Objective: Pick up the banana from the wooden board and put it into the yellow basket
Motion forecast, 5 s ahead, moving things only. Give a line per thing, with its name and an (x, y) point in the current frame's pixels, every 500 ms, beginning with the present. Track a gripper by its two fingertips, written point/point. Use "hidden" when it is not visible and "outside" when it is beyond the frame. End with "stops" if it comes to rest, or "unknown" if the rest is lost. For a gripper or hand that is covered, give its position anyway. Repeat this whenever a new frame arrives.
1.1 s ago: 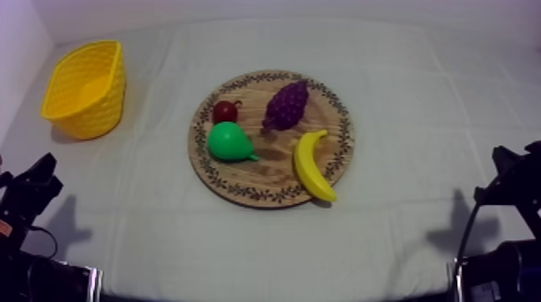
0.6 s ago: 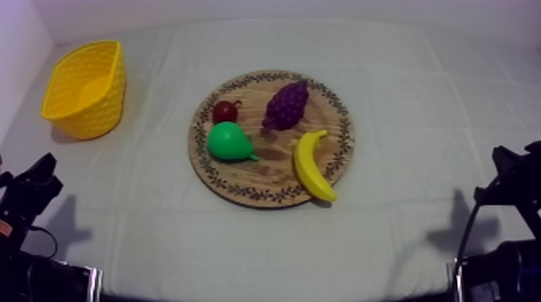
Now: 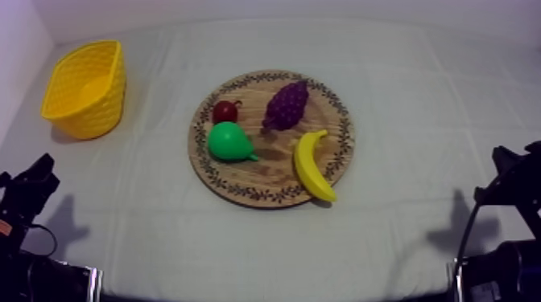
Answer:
robot's left gripper: (51, 159)/(51, 159) (53, 138)/(53, 138) (62, 67)/(62, 67) (157, 31)/(157, 30) (241, 104)/(244, 102) (237, 130)/(276, 117) (234, 135)/(285, 120) (256, 153)/(303, 146) (281, 159)/(324, 156) (284, 168)/(318, 167) (290, 170)/(313, 172)

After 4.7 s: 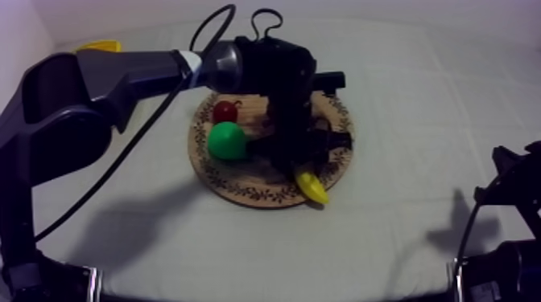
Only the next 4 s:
yellow banana: (308, 169) (307, 158) (229, 136) (152, 114) (90, 96) stops
robot's left gripper: (283, 172)/(313, 173) (289, 158)/(313, 159) (195, 69)/(220, 63) (72, 53)/(90, 43) (51, 75)/(71, 63) (66, 42)/(70, 41) (44, 65)/(44, 65) (47, 135)/(47, 135) (59, 165)/(59, 165)

